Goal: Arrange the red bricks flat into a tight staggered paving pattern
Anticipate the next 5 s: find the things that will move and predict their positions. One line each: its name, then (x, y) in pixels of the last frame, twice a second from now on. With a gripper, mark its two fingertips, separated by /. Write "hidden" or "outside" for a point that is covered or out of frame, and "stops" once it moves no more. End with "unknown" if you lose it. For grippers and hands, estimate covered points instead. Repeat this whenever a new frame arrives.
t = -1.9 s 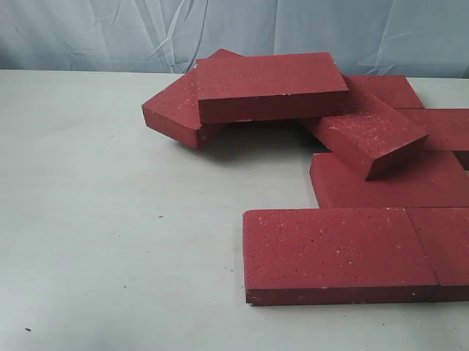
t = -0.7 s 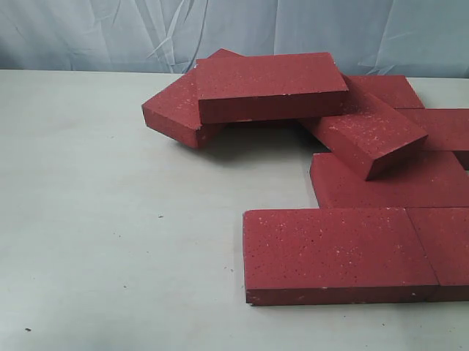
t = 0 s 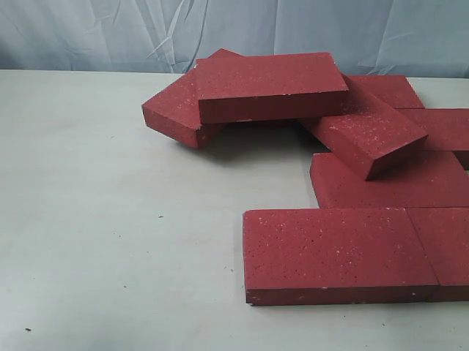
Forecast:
robot's right gripper: outside outside outside outside (462, 69)/(462, 69) (443, 67)/(443, 67) stops

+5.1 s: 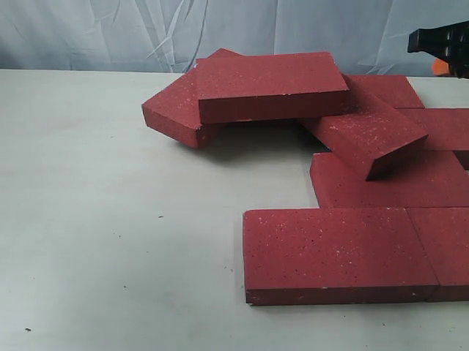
red brick: (271, 87) (271, 87) (271, 87) (271, 88) (260, 91) (209, 108) (158, 125) (129, 193) (125, 231) stops
robot's left gripper: outside (35, 89)/(36, 89) (125, 83)/(125, 83) (182, 89)/(182, 89) (189, 92)/(189, 92) (151, 70)/(152, 70) (89, 72)/(89, 72) (37, 210)/(38, 210) (40, 241)/(40, 241) (27, 232)/(27, 232) (26, 207)/(26, 207)
robot's right gripper: (439, 70)/(439, 70) (417, 77)/(417, 77) (404, 62)/(404, 62) (362, 70)/(362, 70) (334, 86)/(334, 86) (306, 69)/(306, 69) (268, 98)/(268, 98) (223, 208)/(223, 208) (214, 218)/(214, 218) (216, 215)/(216, 215) (241, 187)/(241, 187)

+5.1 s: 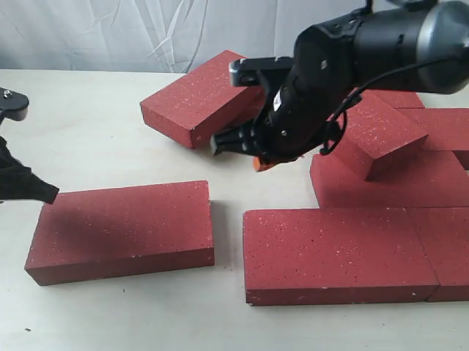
red brick: (206, 98) (206, 98) (204, 95) (203, 91) (208, 85) (210, 83) (210, 83) (210, 83) (202, 81) stops
red brick with white speckles: (352, 121) (352, 121) (352, 121) (352, 121) (352, 121) (352, 121) (352, 121) (352, 121) (325, 118) (297, 126) (275, 132)
robot's left gripper: (25, 192)/(25, 192) (44, 160)/(44, 160) (48, 147)/(49, 147) (50, 145)/(50, 145) stops
robot's right gripper: (256, 169)/(256, 169) (287, 143)/(287, 143) (211, 143)/(211, 143) (183, 126)/(183, 126) (180, 114)/(180, 114) (203, 124)/(203, 124) (348, 83)/(348, 83) (431, 102)/(431, 102) (378, 141)/(378, 141) (278, 154)/(278, 154) (339, 86)/(339, 86)

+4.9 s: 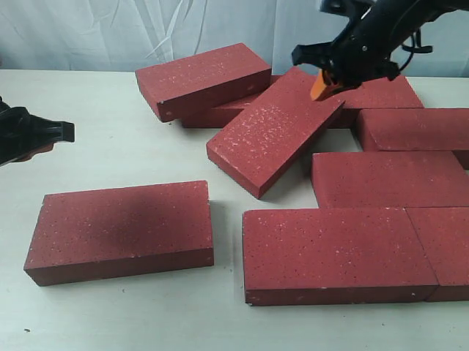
red brick: (122, 232) (122, 232) (122, 232) (78, 240) stops
red brick with white speckles: (275, 132) (275, 132) (262, 141) (218, 151) (218, 151) (218, 151) (223, 150) (231, 147) (239, 145) (247, 143) (257, 142)
robot's left gripper: (51, 143)/(51, 143) (51, 143)/(52, 143) (52, 143)/(53, 143) (52, 143)/(53, 143) (69, 146)/(69, 146) (113, 136)/(114, 136) (142, 149)/(143, 149) (162, 135)/(162, 135) (170, 135)/(171, 135) (179, 133)/(179, 133) (182, 132)/(182, 132)
robot's right gripper: (318, 97)/(318, 97) (345, 84)/(345, 84) (337, 126)/(337, 126) (296, 140)/(296, 140) (286, 131)/(286, 131) (249, 151)/(249, 151) (244, 174)/(244, 174) (261, 157)/(261, 157) (252, 155)/(252, 155) (251, 153)/(251, 153) (273, 128)/(273, 128)

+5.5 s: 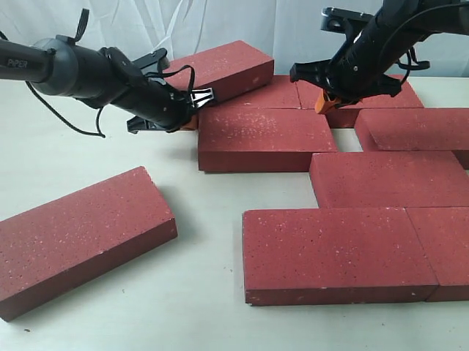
red brick with white speckles: (266, 140) (277, 141) (289, 139) (303, 140) stops
robot's left gripper: (197, 125)/(197, 125) (209, 133)/(209, 133) (219, 138)/(219, 138) (236, 138)/(237, 138) (231, 141)/(232, 141) (202, 134)/(202, 134) (149, 121)/(149, 121) (83, 149)/(83, 149) (84, 196)/(85, 196) (101, 208)/(102, 208) (115, 192)/(116, 192)
robot's right gripper: (321, 111)/(321, 111) (321, 111)/(321, 111) (321, 110)/(321, 110) (322, 110)/(322, 110) (323, 111)/(323, 111) (324, 112)/(324, 112) (358, 151)/(358, 151) (327, 150)/(327, 150) (316, 144)/(316, 144) (316, 141)/(316, 141) (316, 138)/(316, 138)

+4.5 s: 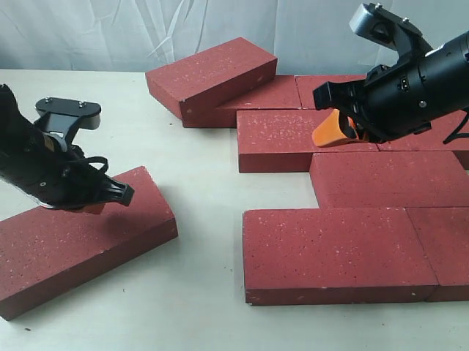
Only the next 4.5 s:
red brick: (78, 240) (78, 240) (78, 240) (78, 240) (83, 238) (85, 237) (85, 236) (98, 224) (125, 202) (137, 200)
robot's left gripper: (101, 208)/(102, 208) (115, 192)/(116, 192) (119, 183)/(119, 183) (123, 196)/(123, 196) (133, 193)/(134, 193) (151, 186)/(151, 186) (70, 204)/(70, 204) (100, 209)/(101, 209) (126, 183)/(126, 184) (139, 181)/(139, 181)

